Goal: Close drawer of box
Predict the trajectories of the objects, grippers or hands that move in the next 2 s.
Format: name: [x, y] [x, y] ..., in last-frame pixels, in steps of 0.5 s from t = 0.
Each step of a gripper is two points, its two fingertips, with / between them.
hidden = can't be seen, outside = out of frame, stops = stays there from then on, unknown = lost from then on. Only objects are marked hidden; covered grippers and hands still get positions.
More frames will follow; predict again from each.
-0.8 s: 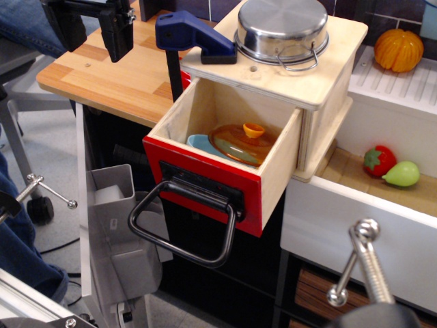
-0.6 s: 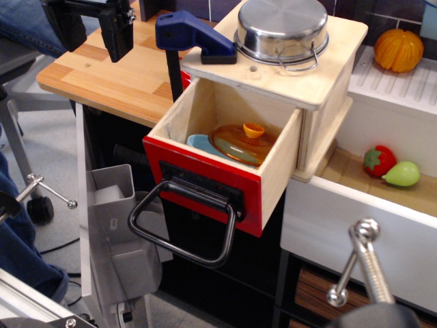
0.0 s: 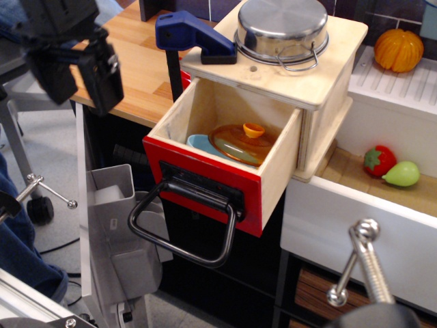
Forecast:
wooden drawer with red front and black handle: [224, 156] [224, 156] [230, 147] [245, 123] [257, 106]
orange transparent lid: [244, 143] [244, 143] [249, 136] [259, 120] hidden
black robot gripper: [63, 100]/[104, 113] [98, 152]/[147, 165] [132, 169]/[186, 182] [161, 133]/[212, 145] [171, 107]/[218, 119]

